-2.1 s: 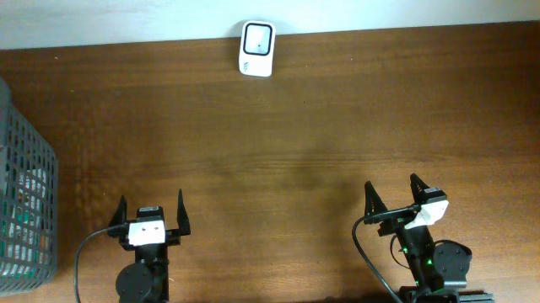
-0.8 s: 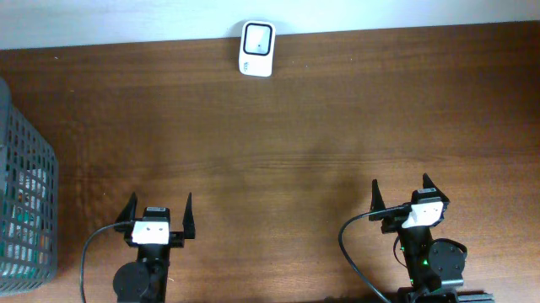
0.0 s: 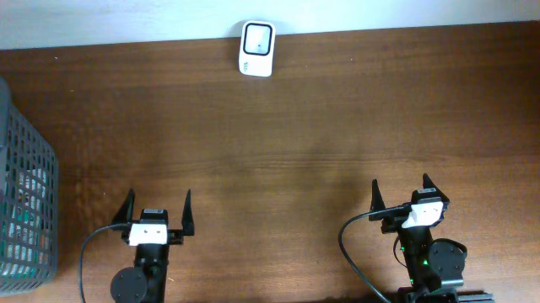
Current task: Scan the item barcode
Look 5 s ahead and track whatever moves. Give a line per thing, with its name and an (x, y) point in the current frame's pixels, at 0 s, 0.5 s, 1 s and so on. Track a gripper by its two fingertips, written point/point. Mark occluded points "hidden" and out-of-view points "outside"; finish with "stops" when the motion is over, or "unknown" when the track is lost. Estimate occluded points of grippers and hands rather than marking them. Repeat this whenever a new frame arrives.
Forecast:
green 3M gloves package: (15, 221) (15, 221) (15, 221) (15, 221) (15, 221) (15, 221) (15, 221) (15, 221) hidden (40, 114) (138, 138)
robot's left gripper: (134, 191)/(184, 192) (132, 136)/(186, 149) (145, 72)/(195, 90) (73, 69)/(132, 66) outside outside outside outside/(9, 198) outside outside (202, 130)/(202, 130)

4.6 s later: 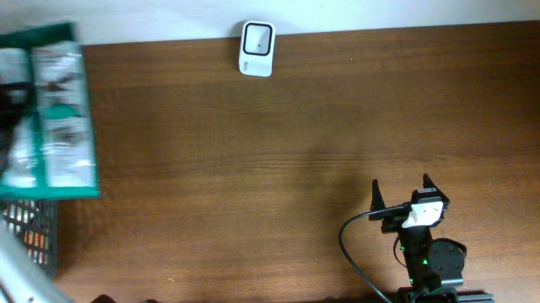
green 3M gloves package: (40, 114) (153, 142) (251, 166) stops
small jar with green lid: hidden hidden hidden hidden hidden hidden hidden hidden (45, 83) (178, 120) (201, 124)
robot's left gripper: (22, 89)/(22, 89) (212, 134)/(212, 134) (212, 155)/(238, 143) outside outside outside outside outside (14, 65)/(44, 57) (169, 106)/(189, 106) (187, 115)/(212, 115)

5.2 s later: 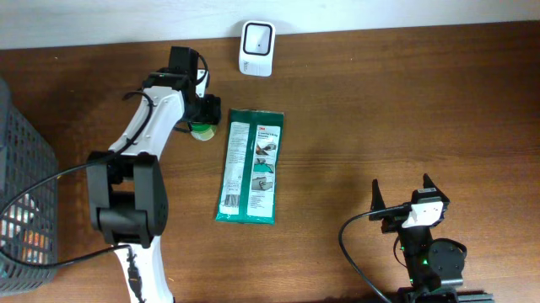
white tube with gold cap: (12, 219) (12, 219) (12, 219) (9, 218) (14, 223) hidden hidden (94, 72) (269, 133) (307, 166) (315, 173)
small orange packet: (35, 247) (35, 247) (35, 247) (35, 247) (35, 247) (35, 251) (35, 257) hidden (35, 258) stops
robot's left gripper: (186, 115)/(214, 116) outside outside outside outside outside outside (100, 58)/(100, 58) (276, 126)/(276, 126) (309, 167)/(309, 167) (308, 156)/(327, 158)

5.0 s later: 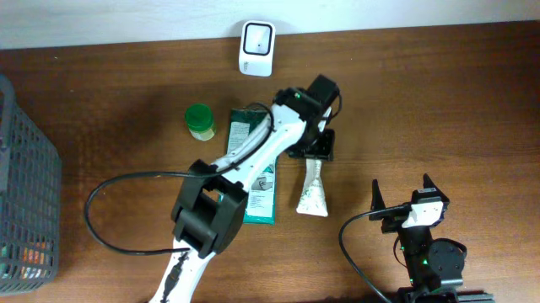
small mint-green packet: (3, 259) (3, 259) hidden hidden hidden hidden hidden hidden hidden (14, 237) (14, 237)
robot's left gripper: (308, 156)/(327, 158) (159, 51)/(185, 46) outside outside outside outside outside outside outside outside outside

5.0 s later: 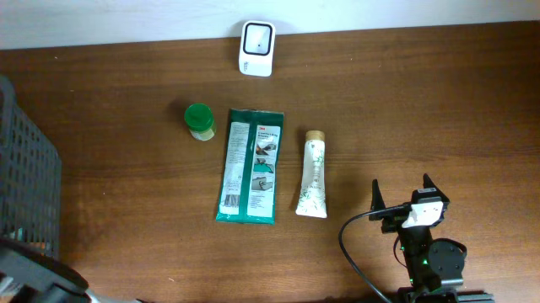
small mint-green packet: (14, 237) hidden hidden hidden (118, 143) (149, 164) (181, 181) (191, 183) stops
robot's left gripper: outside outside/(8, 242) outside outside (117, 139)/(117, 139) (139, 175)/(139, 175) (181, 187)/(181, 187) (163, 132)/(186, 128) outside/(18, 88) outside outside/(8, 233)

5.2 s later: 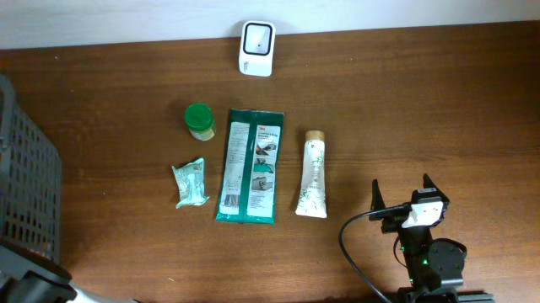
small orange packet: (35, 258) (32, 259) hidden hidden (235, 125) (278, 136) (283, 144) (290, 155) stops
robot's left gripper: (22, 266)/(32, 244) (28, 258)/(28, 258) outside (74, 73)/(74, 73) (251, 109)/(251, 109) (285, 130)/(285, 130) (289, 139)/(291, 139) (275, 122)/(295, 125) (153, 70)/(176, 72) (66, 73)/(116, 73) (69, 67)/(119, 74)
robot's right gripper: (376, 182)/(421, 176) (376, 182)/(421, 176) (376, 182)/(421, 176) (376, 182)/(421, 176) (376, 182)/(421, 176) (376, 182)/(421, 176) (376, 182)/(421, 176) (376, 182)/(421, 176) (377, 182)/(422, 176) (367, 185)/(409, 176) (360, 159)/(400, 150)

